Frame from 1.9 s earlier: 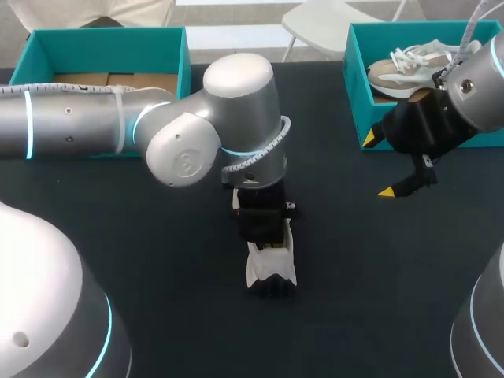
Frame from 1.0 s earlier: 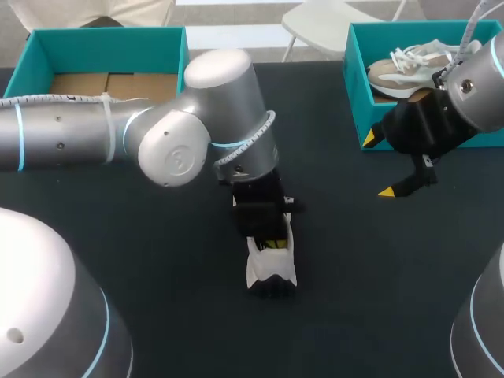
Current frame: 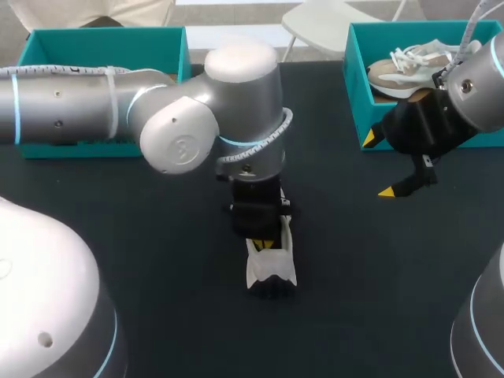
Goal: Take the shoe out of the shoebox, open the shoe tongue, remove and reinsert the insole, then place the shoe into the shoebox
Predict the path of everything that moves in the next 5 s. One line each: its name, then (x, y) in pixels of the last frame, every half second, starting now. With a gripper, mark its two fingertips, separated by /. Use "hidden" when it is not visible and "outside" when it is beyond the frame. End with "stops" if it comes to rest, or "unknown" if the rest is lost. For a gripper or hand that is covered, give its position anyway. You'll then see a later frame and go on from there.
robot's left gripper: (265, 249)/(265, 249) (269, 255)/(269, 255) (277, 248)/(276, 248) (271, 238)/(271, 238) (263, 222)/(262, 222) (275, 222)/(244, 222) (278, 221)/(235, 220) (277, 210)/(234, 209) (273, 186)/(230, 186) (267, 176)/(236, 177) (268, 183)/(252, 183)

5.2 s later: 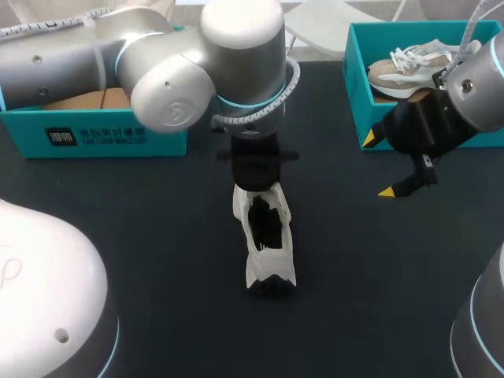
robot's left gripper: (268, 188)/(252, 188) (271, 203)/(255, 203) (268, 192)/(255, 192) (274, 218)/(260, 218) (273, 204)/(246, 215) (277, 205)/(239, 227) (272, 215)/(249, 251) (269, 228)/(262, 269) (276, 244)/(275, 286) (269, 256)/(271, 297) (268, 270)/(271, 297)

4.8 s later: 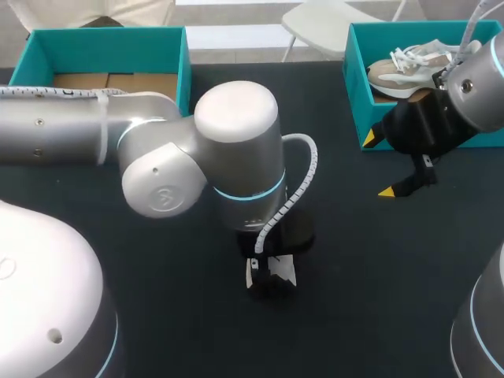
white sneaker with navy logo: (265, 232) (252, 232) (254, 223) (251, 197) (242, 187) (189, 146) (115, 126) (51, 104) (31, 98) (8, 77) (7, 56)
robot's left gripper: (266, 262)/(269, 300) (270, 282)/(271, 292) (266, 281)/(266, 287) (253, 252)/(251, 258) (240, 244)/(238, 250) (181, 203)/(178, 208) (81, 177)/(76, 181) (4, 150)/outside (4, 150)/outside outside outside

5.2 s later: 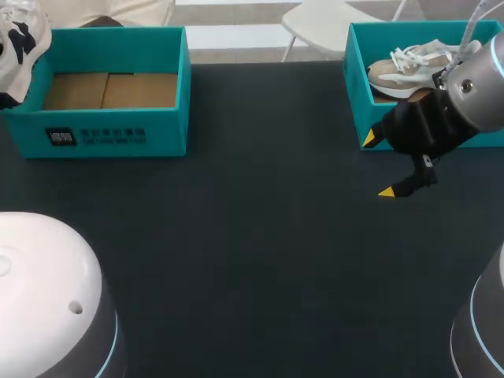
white sneaker with navy logo: (9, 49) (20, 46) (30, 44) (46, 46) (57, 65) (59, 65) (66, 65) (77, 72) (88, 82) (98, 95) (98, 109)
robot's left gripper: outside outside outside outside outside outside outside (8, 62)/(2, 59) (27, 78)/(22, 75) (38, 96)/(32, 94) (35, 112)/(30, 110)

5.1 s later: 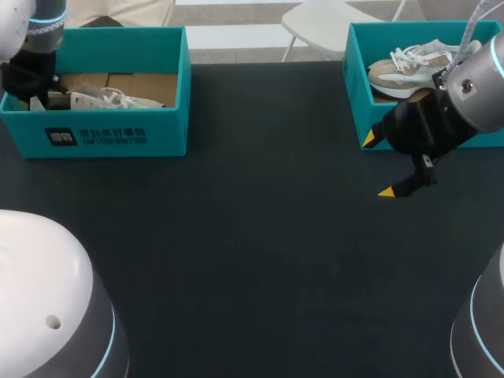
robot's left gripper: (36, 115)/(31, 113) (50, 125)/(30, 118) (52, 105)/(28, 97) (44, 86)/(8, 85) (44, 83)/(4, 81) stops
robot's right gripper: (382, 195)/(368, 152) (382, 195)/(368, 152) (382, 195)/(368, 152) (382, 193)/(368, 150) (380, 112)/(389, 73) (366, 93)/(394, 63) (383, 60)/(422, 44) (410, 36)/(450, 31) (423, 44)/(462, 40) (440, 40)/(479, 35) (451, 42)/(488, 35)

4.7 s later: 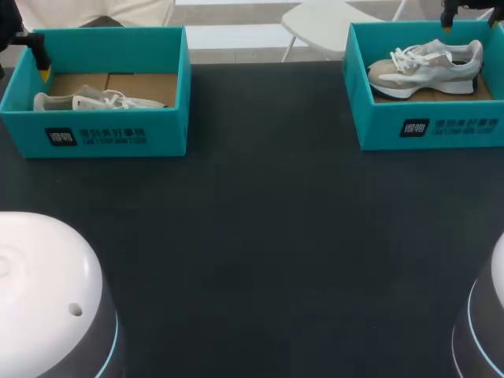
beige and white sneaker: (426, 71) (426, 71) (426, 71) (426, 71) (428, 67) (436, 50) (447, 22) (452, 5) (450, 9) (439, 25) (425, 42)
robot's right gripper: (448, 34)/(487, 29) (452, 48)/(489, 42) (464, 55)/(486, 52) (464, 63)/(487, 59) (476, 65)/(480, 64) (486, 49)/(490, 48) outside outside outside (501, 21)/outside (487, 50)/(493, 49)

